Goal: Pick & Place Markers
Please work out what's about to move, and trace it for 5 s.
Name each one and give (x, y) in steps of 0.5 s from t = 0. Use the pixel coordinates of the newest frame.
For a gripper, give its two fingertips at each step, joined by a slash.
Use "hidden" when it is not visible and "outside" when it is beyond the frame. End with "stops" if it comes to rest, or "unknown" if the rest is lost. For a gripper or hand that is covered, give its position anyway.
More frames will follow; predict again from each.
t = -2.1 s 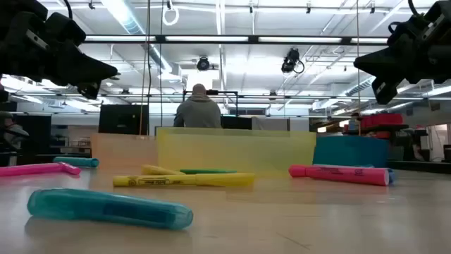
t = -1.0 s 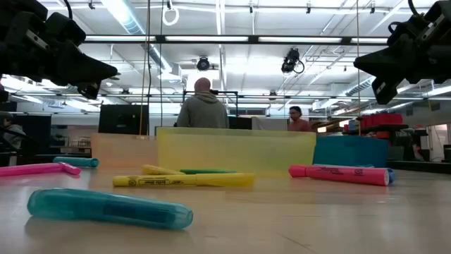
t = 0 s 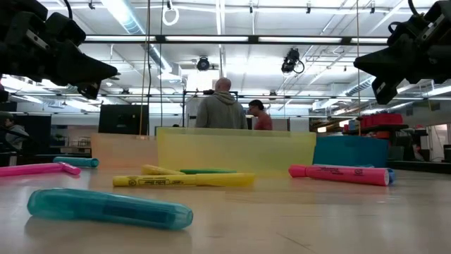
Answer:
robot's left gripper: (116, 74)/(116, 73) (119, 68)/(119, 68) (121, 62)/(121, 62) (122, 62)/(121, 62) outside outside outside outside outside outside outside
robot's right gripper: (357, 62)/(355, 64) (357, 62)/(355, 64) (357, 62)/(355, 64) (357, 62)/(355, 64) (354, 56)/(353, 58) outside outside outside outside outside outside/(367, 3)

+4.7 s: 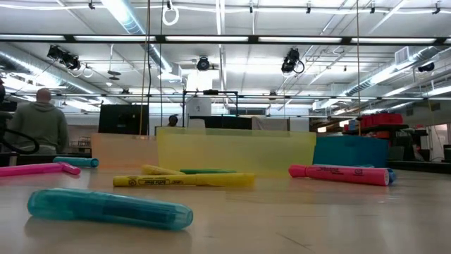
robot's right gripper: outside (373, 8)/(376, 26) (420, 72)/(422, 83) (445, 102)/outside outside outside outside outside outside outside (445, 54)/(445, 62)

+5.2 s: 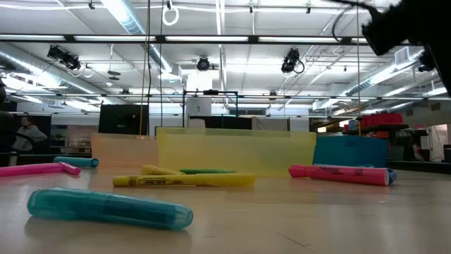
thin pink highlighter: hidden hidden hidden hidden hidden hidden (441, 8) hidden (268, 2) (202, 19) (217, 78)
robot's right gripper: outside outside outside outside outside outside outside outside outside (200, 3)/(200, 3) (211, 79)/(211, 80)

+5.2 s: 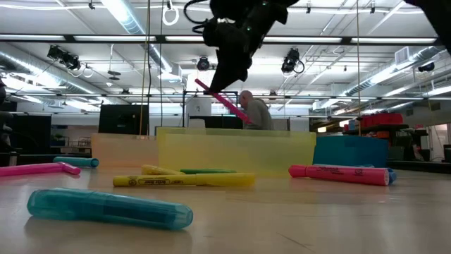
thin pink highlighter: (223, 101) (231, 128) hidden hidden hidden hidden hidden hidden hidden hidden hidden
robot's left gripper: outside outside outside outside outside outside (109, 16)/(116, 7) (120, 26)/(129, 16) (68, 31)/(84, 29) (39, 56)/(71, 59) (35, 118)/(76, 119)
robot's right gripper: (212, 91)/(212, 92) (226, 126)/(226, 126) (229, 153)/(228, 153) (228, 153)/(227, 153) (235, 124)/(234, 125) (248, 55)/(250, 58) (283, 49)/(285, 50) (293, 42)/(294, 43) (292, 37)/(293, 38) (289, 36)/(289, 37) (285, 34)/(285, 35)

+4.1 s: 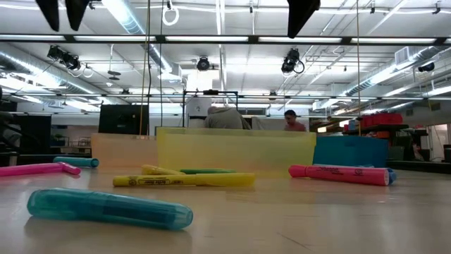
thin pink highlighter: (68, 168) (68, 168) (68, 168) (68, 168) (69, 168) (69, 168) (67, 168) (61, 169) (61, 168) (87, 129) (127, 64)
robot's left gripper: (56, 32)/(74, 32) (34, 64)/(71, 68) (37, 129)/(77, 129) (50, 162)/(84, 160) (42, 174)/(76, 174) (42, 175)/(74, 175) (45, 175)/(71, 175) (58, 174)/(73, 174) (72, 169)/(82, 168) (93, 167)/(102, 166) (136, 105)/(142, 101)
robot's right gripper: (291, 37)/(292, 38) (289, 36)/(289, 37) (282, 32)/(283, 34) (277, 30)/(278, 32) stops

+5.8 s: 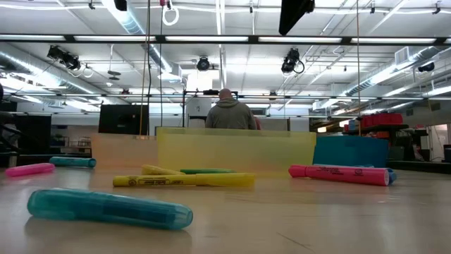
thin pink highlighter: (163, 1) hidden (223, 23) hidden hidden hidden hidden hidden hidden hidden hidden
yellow plastic bin: (236, 152) (236, 152) (236, 152) (236, 152) (236, 152) (236, 152) (235, 152) (231, 152) (227, 152) stops
yellow highlighter: (166, 172) (166, 172) (166, 172) (166, 172) (166, 172) (166, 172) (165, 172) (159, 172) (154, 173) stops
robot's left gripper: outside outside outside (243, 71)/(244, 68) (253, 126)/(254, 124) (252, 158)/(253, 158) (256, 169)/(257, 170) (253, 170)/(256, 170) (256, 140)/(259, 139) (253, 81)/(257, 77) (233, 91)/(239, 88)
robot's right gripper: (283, 33)/(284, 34) (308, 5)/(310, 8) outside outside outside outside outside stops

